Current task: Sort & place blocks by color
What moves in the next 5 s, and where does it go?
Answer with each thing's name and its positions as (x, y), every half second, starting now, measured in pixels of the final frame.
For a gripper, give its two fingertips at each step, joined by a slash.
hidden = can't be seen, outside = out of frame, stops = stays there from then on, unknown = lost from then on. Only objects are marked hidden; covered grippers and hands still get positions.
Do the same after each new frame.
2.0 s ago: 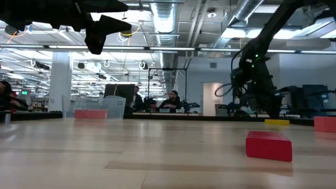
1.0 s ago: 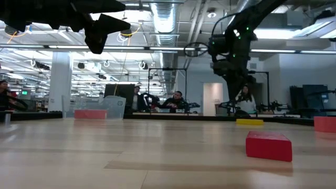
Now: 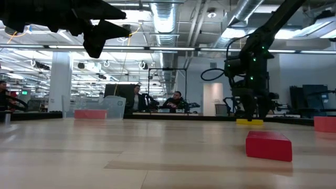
yellow block: (249, 122) (249, 122) (237, 112) (209, 79) (179, 33) (178, 27) (179, 29) (180, 34) (180, 30) (180, 17) (180, 12)
robot's left gripper: (129, 31)/(126, 17) (130, 32)/(129, 18) (130, 33)/(129, 20) (130, 34)/(129, 20) (131, 29)/(130, 12) (131, 31)/(131, 14) (131, 32)/(132, 17) (135, 15)/outside (157, 38)/(164, 19) (173, 23)/(178, 2) (175, 18)/outside
robot's right gripper: (250, 119)/(262, 119) (253, 126)/(262, 126) (253, 123)/(256, 123) (207, 85)/(209, 88) (179, 29)/(179, 36) (179, 28)/(179, 35) (180, 32)/(180, 38) (182, 44)/(183, 49) (181, 33)/(181, 39) (181, 16)/(180, 24) (181, 10)/(180, 18)

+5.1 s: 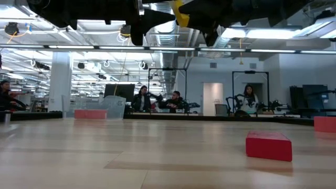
yellow block: (180, 12) (180, 12) (180, 12) (181, 9) (181, 2) (179, 1) (175, 2) (172, 3) (168, 3) (84, 12) (1, 20)
robot's left gripper: (175, 16)/outside (175, 16)/outside (173, 25)/(179, 3) (171, 19)/outside outside (168, 6)/outside outside outside outside (119, 4)/outside outside
robot's right gripper: (181, 10)/(180, 18) (180, 10)/(179, 17) (182, 16)/(181, 22) (182, 10)/(180, 17) outside outside/(176, 2) outside/(171, 0) outside/(168, 3) outside/(170, 5) outside/(183, 13) outside/(184, 9)

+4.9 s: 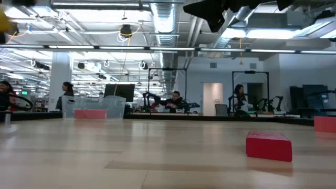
light red block: (326, 124) (326, 124) (326, 124) (326, 124) (326, 124) (326, 124) (326, 124) (326, 124) (326, 124) (326, 124) (306, 115)
robot's right gripper: outside/(186, 9) outside/(185, 11) outside/(185, 10) outside/(187, 18) (191, 6)/(189, 29) (193, 26)/(196, 46) (216, 39)/(220, 56) (284, 92)/(300, 90) (317, 115)/outside (312, 135)/(335, 132) (305, 125)/(314, 126)

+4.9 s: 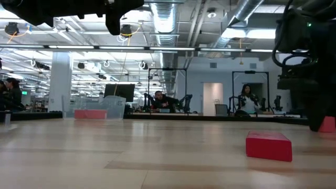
light red block: (324, 124) (230, 81) (192, 55) (186, 35) (187, 25) (189, 20) (189, 24) (189, 27) (188, 31) (178, 28) (153, 17)
robot's left gripper: outside outside (144, 8)/outside (142, 21)/(141, 12) (160, 32)/(162, 32) (179, 37)/(184, 39) (191, 22)/(199, 26) (192, 20)/(198, 22) (193, 24)/(196, 26) (188, 26)/(189, 28) (160, 14)/(160, 14)
robot's right gripper: (314, 129)/(324, 130) (213, 72)/(218, 81) (182, 50)/(183, 60) (181, 26)/(180, 38) (183, 16)/(181, 28) (185, 10)/(182, 24) (184, 17)/(181, 31) (184, 17)/(181, 31) (183, 20)/(181, 37) (188, 8)/(181, 36) outside/(199, 14)

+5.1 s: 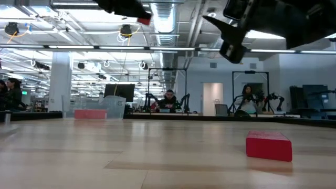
light red block: (144, 18) (115, 57) (119, 60) (108, 79) (96, 97) (103, 108) (107, 114) stops
robot's left gripper: (151, 16)/(151, 16) (110, 67)/(113, 67) (127, 49)/(126, 46) (117, 61)/(117, 59) (100, 96)/(102, 95) (105, 100)/(111, 99) (123, 50)/(125, 43) (126, 1)/outside (128, 7)/outside stops
robot's right gripper: outside/(204, 18) outside/(206, 34) (214, 8)/(207, 42) (213, 10)/(207, 43) (210, 13)/(205, 44) (210, 16)/(205, 47) (204, 44)/(207, 69) (201, 6)/(202, 37) (218, 39)/(218, 59) (242, 106)/(234, 114) (257, 114)/(244, 121)

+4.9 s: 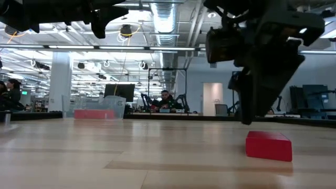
dark red block: (269, 146) (269, 146) (269, 146) (271, 147) (274, 147) (277, 146) (278, 145) (278, 141) (291, 122) hidden hidden
robot's right gripper: (257, 115)/(245, 123) (259, 117)/(236, 118) (256, 128)/(231, 123) (267, 134)/(228, 123) (266, 106)/(230, 102) (297, 115)/(245, 110) (310, 150)/(254, 138) (286, 154)/(260, 147) outside/(310, 103) outside outside

